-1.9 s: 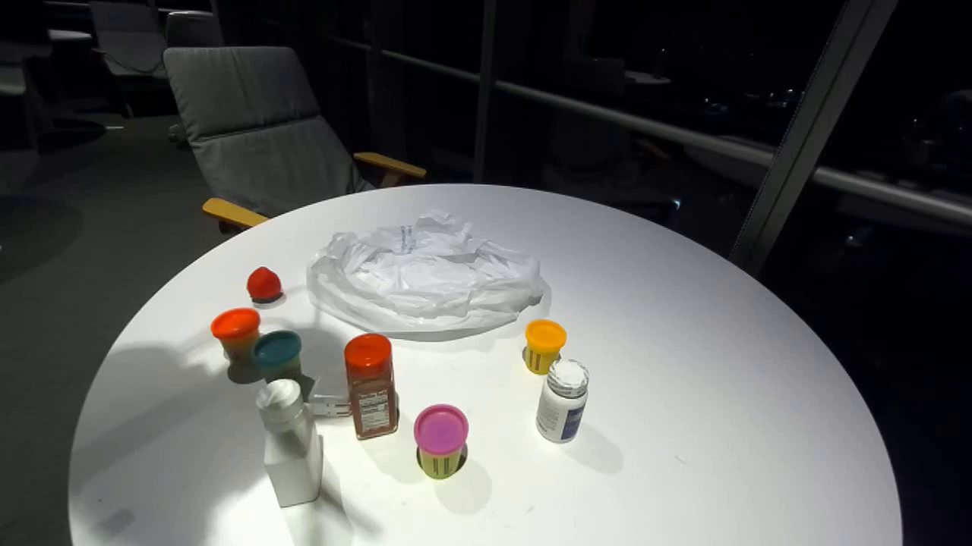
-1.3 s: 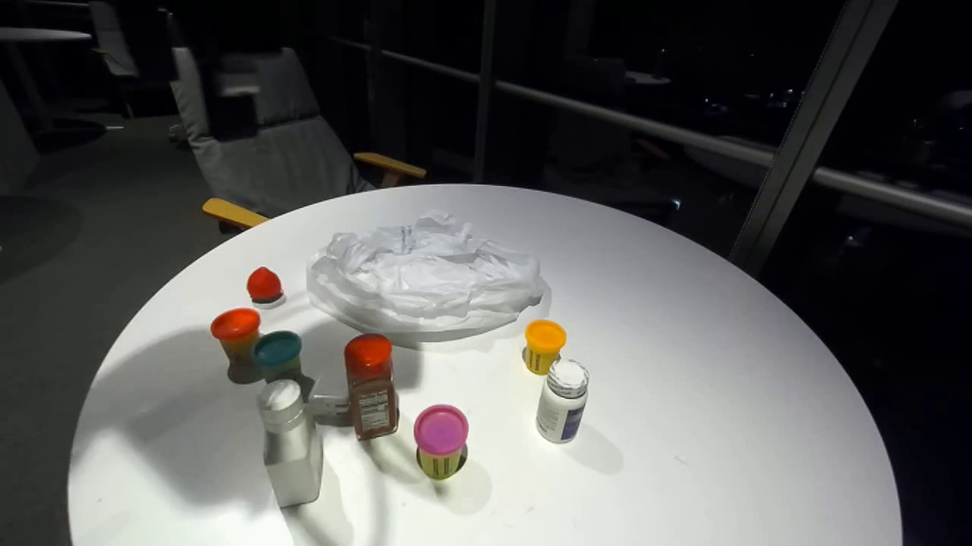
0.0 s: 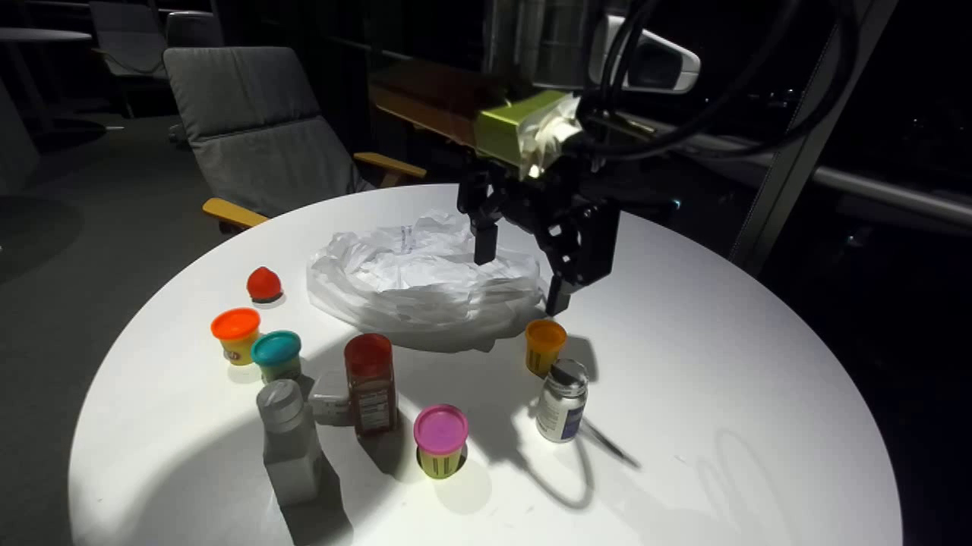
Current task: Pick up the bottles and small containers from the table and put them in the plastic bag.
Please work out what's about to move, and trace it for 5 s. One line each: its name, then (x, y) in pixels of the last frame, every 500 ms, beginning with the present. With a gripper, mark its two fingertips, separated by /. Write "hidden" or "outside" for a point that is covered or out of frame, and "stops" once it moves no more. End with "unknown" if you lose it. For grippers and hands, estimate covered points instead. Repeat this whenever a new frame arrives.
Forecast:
white pill bottle with blue label: (562, 402) (562, 402) (562, 402) (562, 402) (564, 394) (555, 331) (499, 218) (442, 229) (459, 258) (469, 279) (471, 282)
gripper: (558, 311)/(489, 266) (596, 356)/(528, 306) (610, 387)/(545, 334) (609, 410)/(548, 356) (582, 411)/(551, 381) (586, 343)/(556, 315) (503, 188)/(474, 173) (449, 227)/(425, 217) (468, 260)/(446, 249) (486, 273)/(456, 254) (510, 226)/(465, 202)

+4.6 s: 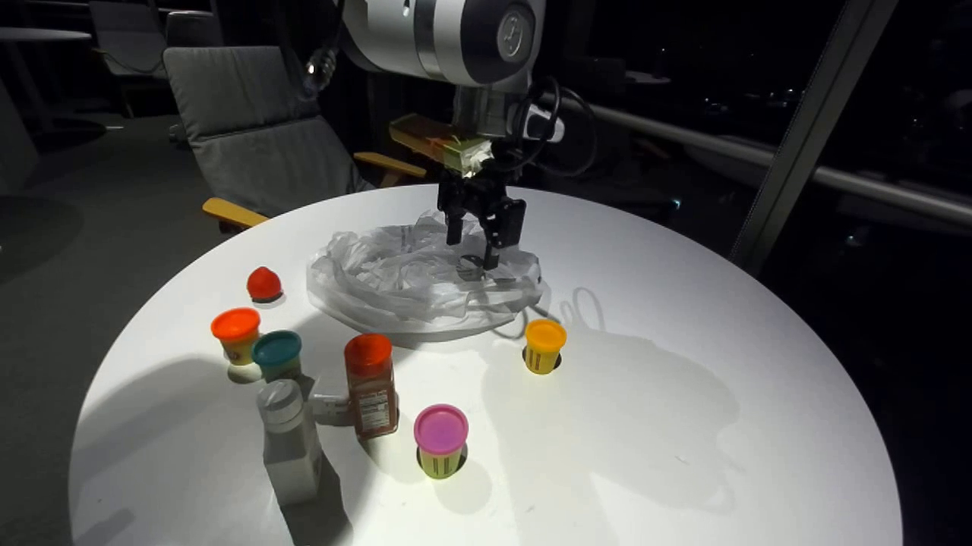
yellow tub with yellow-orange lid: (544, 346) (544, 346) (544, 346) (544, 346) (544, 346) (541, 341) (507, 273) (473, 205) (401, 230) (403, 277) (407, 289)
gripper: (490, 269)/(456, 248) (519, 223)/(471, 199) (556, 288)/(504, 254) (568, 332)/(522, 289) (569, 358)/(524, 314) (566, 361)/(534, 329) (583, 337)/(556, 312) (521, 206)/(492, 189) (410, 222)/(384, 210) (419, 287)/(395, 273) (440, 242)/(398, 220)

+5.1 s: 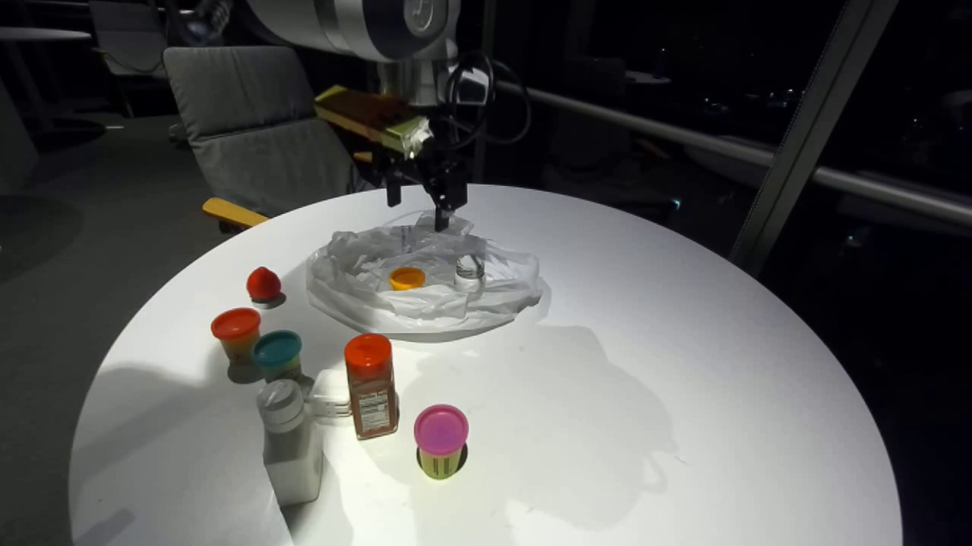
yellow tub with pink lid: (440, 441) (440, 441) (440, 441) (440, 441) (440, 441) (440, 441) (440, 441) (440, 441) (440, 444) (443, 403) (424, 301)
gripper: (441, 230)/(397, 208) (448, 202)/(393, 178) (505, 281)/(445, 238) (486, 342)/(438, 281) (496, 344)/(452, 283) (513, 416)/(483, 347) (478, 460)/(457, 388) (460, 487)/(442, 412) (441, 471)/(432, 427) (453, 432)/(445, 392) (427, 306)/(415, 281)

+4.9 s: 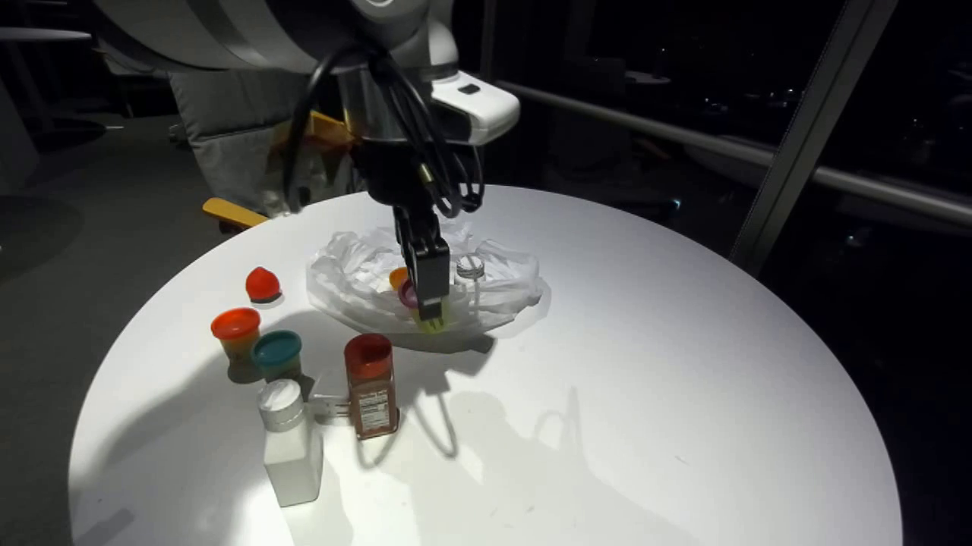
yellow tub with pink lid: (427, 302) (404, 294) (381, 286) (363, 279) (365, 279) (367, 279) (368, 279) (368, 279) (368, 279) hidden hidden
gripper: (433, 319)/(422, 292) (377, 255)/(363, 234) (360, 265)/(345, 245) (373, 289)/(353, 269) (374, 261)/(341, 232) (378, 271)/(342, 246) (397, 302)/(363, 271) (403, 339)/(384, 291) (391, 376)/(379, 320) (373, 394)/(365, 335) (368, 381)/(364, 349)

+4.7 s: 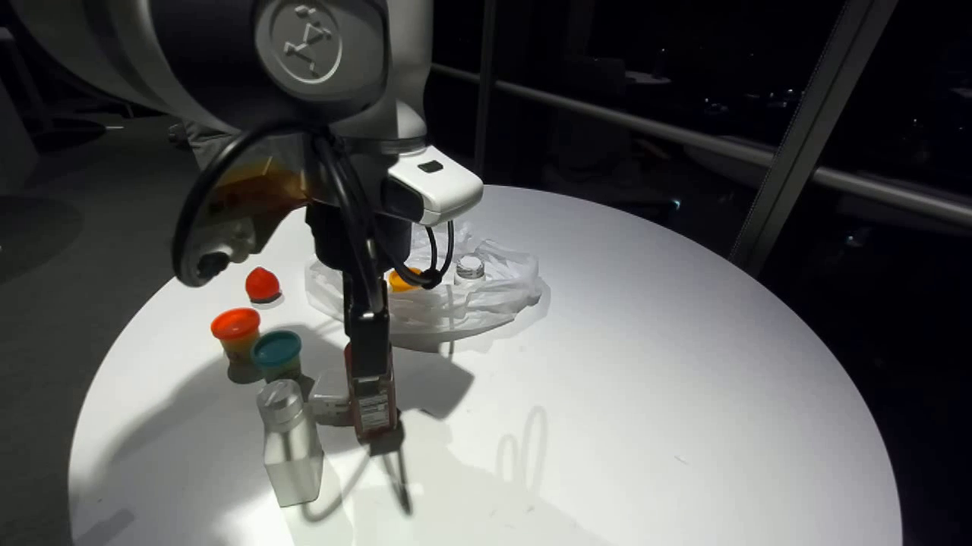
spice bottle with red cap: (372, 390) (367, 366) (362, 343) (354, 252) (374, 217) (397, 224) (412, 234) (420, 241) stops
gripper: (369, 391)/(363, 337) (370, 380)/(366, 348) (360, 344)/(355, 318) (338, 217)/(331, 204) (369, 204)/(358, 190) (403, 217)/(389, 202) (412, 230)/(396, 218) (425, 223)/(399, 205) (439, 213)/(407, 191) (399, 210)/(374, 191) (338, 233)/(320, 219)

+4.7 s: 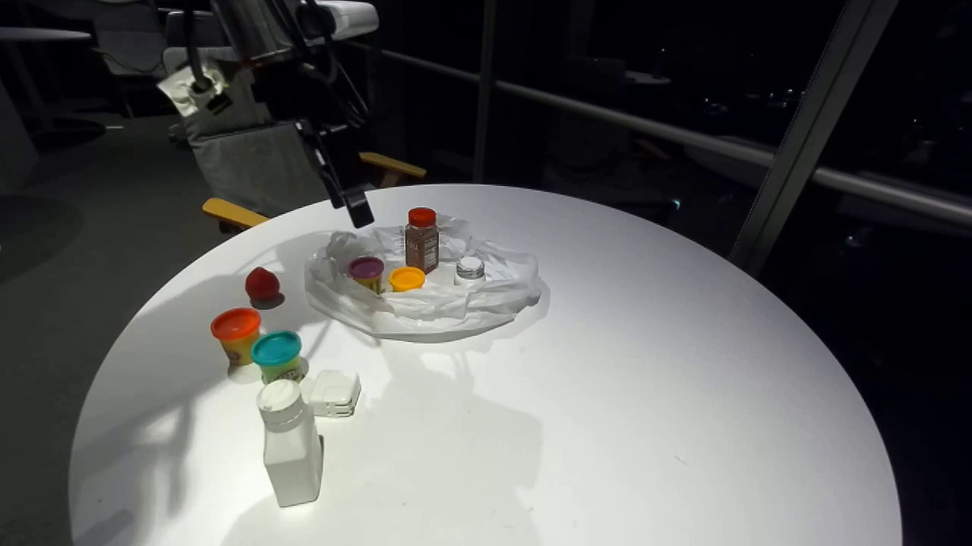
square white bottle: (290, 444) (290, 444) (290, 444) (290, 445) (290, 451) (290, 457) (290, 456) (292, 403) (316, 286) (349, 224) (363, 224)
gripper: (368, 221)/(346, 205) (337, 246)/(317, 226) (371, 342)/(325, 299) (350, 417)/(285, 366) (319, 444)/(249, 395) (323, 439)/(274, 403) (313, 435)/(291, 417) (313, 380)/(295, 364) (334, 255)/(318, 244) (361, 207)/(349, 197) (369, 209)/(360, 198)

